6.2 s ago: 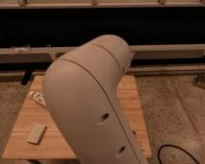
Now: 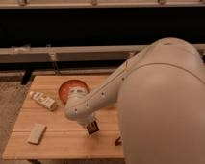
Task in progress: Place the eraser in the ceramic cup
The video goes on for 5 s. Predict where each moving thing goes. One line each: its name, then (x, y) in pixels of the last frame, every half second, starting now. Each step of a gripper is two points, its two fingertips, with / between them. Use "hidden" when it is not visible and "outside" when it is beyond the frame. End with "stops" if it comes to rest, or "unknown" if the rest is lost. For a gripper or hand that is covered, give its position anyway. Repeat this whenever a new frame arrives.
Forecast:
black rectangular eraser: (91, 124) (92, 118) (94, 111) (95, 105) (96, 99) (98, 92) (99, 88) (100, 88) (101, 89) (101, 90) (87, 108)
robot's right gripper: (87, 122)/(91, 120) (82, 121)/(91, 114) (85, 108)/(88, 106) (86, 101)/(89, 99) (90, 95)/(94, 93) (94, 90)/(98, 88) (97, 86)/(100, 84) (97, 87)/(100, 85) (93, 91)/(106, 83) (89, 93)/(112, 81) (90, 93)/(112, 81)

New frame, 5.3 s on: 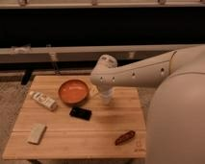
robot's right gripper: (93, 94)/(115, 82) (93, 96)/(115, 83) (94, 98)/(116, 84) (95, 100)/(116, 85) (99, 105)/(120, 89) (94, 107)/(113, 89) (76, 114)/(88, 91) (74, 119)/(83, 96) (76, 119)/(86, 98) (76, 123)/(85, 102) (74, 125)/(82, 104)

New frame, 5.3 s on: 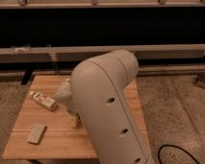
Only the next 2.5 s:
black rectangular eraser: (81, 114) (79, 117) (78, 113) (78, 107) (80, 94) (90, 82)
robot's right gripper: (74, 124)/(81, 107) (77, 118)/(79, 112) (78, 114)/(78, 113) (77, 108)/(77, 107) (76, 92)/(76, 91) (87, 78)/(88, 77)

